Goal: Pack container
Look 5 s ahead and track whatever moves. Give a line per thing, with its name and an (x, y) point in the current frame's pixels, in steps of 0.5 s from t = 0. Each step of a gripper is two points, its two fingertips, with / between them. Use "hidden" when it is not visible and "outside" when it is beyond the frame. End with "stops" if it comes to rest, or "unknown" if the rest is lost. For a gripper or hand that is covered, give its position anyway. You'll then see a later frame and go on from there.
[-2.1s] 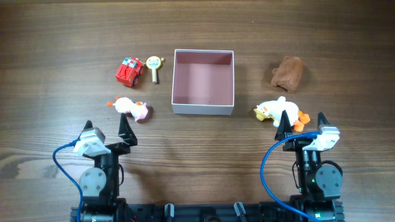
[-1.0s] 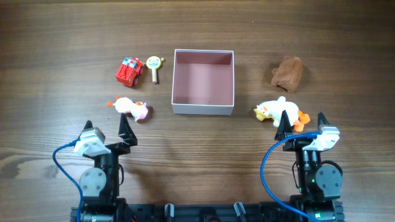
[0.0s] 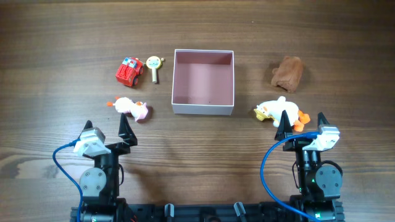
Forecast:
brown plush animal: (288, 74) (288, 74) (288, 74) (288, 74) hidden hidden (288, 74) (288, 74) (288, 74) (288, 74) (291, 56)
robot's right gripper: (286, 111)/(318, 113) (279, 114)/(311, 112) (280, 114)/(314, 109) (283, 88)/(320, 82) (258, 73)/(289, 68) (256, 65)/(287, 58) (267, 36)/(298, 37) (286, 43)/(313, 49) (279, 59)/(303, 64) (283, 66)/(301, 69) (294, 63)/(295, 64)

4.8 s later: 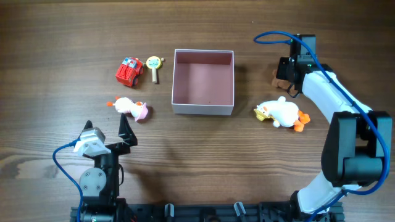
brown plush animal: (288, 74) (293, 35) (211, 68) (214, 77) (218, 86) (222, 93) (225, 96) (226, 82) (228, 80) (226, 84) (226, 84)
white box with pink interior: (203, 82) (203, 82) (203, 82) (203, 82) (204, 83) (207, 88) (209, 91) stops
robot's right gripper: (292, 68)/(293, 68) (294, 32)/(296, 32) (211, 60)/(213, 59) (219, 77)/(221, 77) (219, 85)/(221, 85) (222, 93)/(224, 93) (221, 90)/(223, 89) (227, 73)/(229, 73) (229, 71)/(231, 71) (226, 76)/(228, 76) (226, 76)/(228, 76)

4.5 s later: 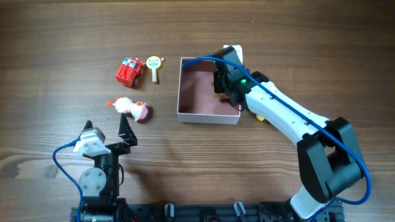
robot's right gripper: (226, 76)/(228, 76) (226, 76)/(228, 76) (226, 77)/(228, 77) (220, 78)/(233, 77) (217, 68)/(232, 67) (210, 73)/(210, 73) (207, 77)/(208, 77) (216, 78)/(216, 78) (220, 81)/(220, 81) (211, 88)/(211, 88) (220, 93)/(221, 93)

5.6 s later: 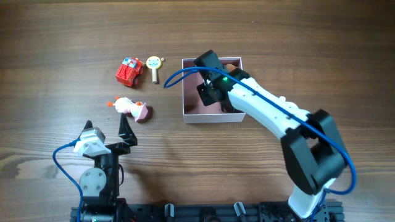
white plush duck with yellow hat: (282, 113) (282, 113) (282, 113) (282, 113) (285, 103) (272, 90) (226, 96) (221, 99) (221, 100) (220, 102) (216, 103)
robot's right gripper: (210, 91)/(214, 89) (253, 87)/(289, 88) (272, 102)/(304, 102) (265, 111)/(291, 108) (280, 110)/(281, 109) (272, 80)/(274, 80) (212, 91)/(214, 90) (218, 97)/(220, 96) (219, 98)/(221, 97) (212, 104)/(225, 97) (210, 103)/(225, 95)

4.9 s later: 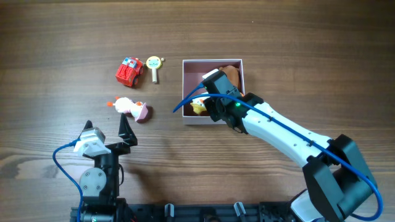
robot's left gripper: (91, 121)/(122, 114) (91, 121)/(122, 114) (91, 121)/(122, 114) (91, 121)/(122, 114) (91, 120)/(122, 114) (95, 98)/(131, 97) (113, 59)/(144, 61) (109, 57)/(139, 61) (118, 69)/(145, 73) (122, 76)/(144, 80) (125, 77)/(142, 80)
robot's right gripper: (211, 104)/(226, 96) (211, 99)/(224, 93) (245, 84)/(265, 80) (262, 83)/(297, 83) stops

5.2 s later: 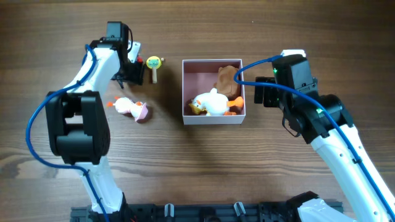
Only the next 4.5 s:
red toy truck: (130, 70) (142, 65) (189, 66) hidden hidden hidden (199, 84) (199, 84) hidden (199, 84)
robot's left gripper: (124, 76)/(141, 79) (130, 75)/(147, 77) (184, 75)/(202, 78) (197, 85)/(215, 87) (192, 88)/(210, 90) (190, 88)/(208, 89) (189, 87)/(209, 88) (190, 78)/(205, 78) (200, 79)/(201, 79) (213, 85)/(213, 85)

